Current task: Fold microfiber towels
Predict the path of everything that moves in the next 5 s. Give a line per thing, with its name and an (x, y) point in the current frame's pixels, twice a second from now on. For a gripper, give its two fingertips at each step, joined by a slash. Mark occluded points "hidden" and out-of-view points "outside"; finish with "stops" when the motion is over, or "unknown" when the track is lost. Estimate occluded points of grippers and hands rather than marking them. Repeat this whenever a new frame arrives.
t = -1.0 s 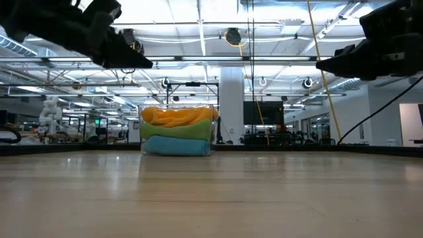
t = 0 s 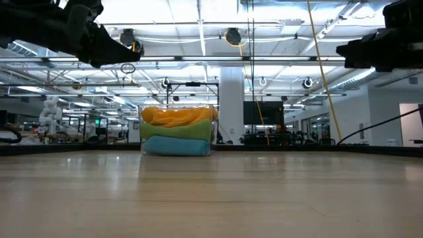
robot's left gripper: (141, 57)/(141, 56) (134, 61)/(134, 61) (116, 63)/(115, 63) (103, 43)/(103, 42) (96, 42)/(96, 42) (99, 52)/(99, 51) stops

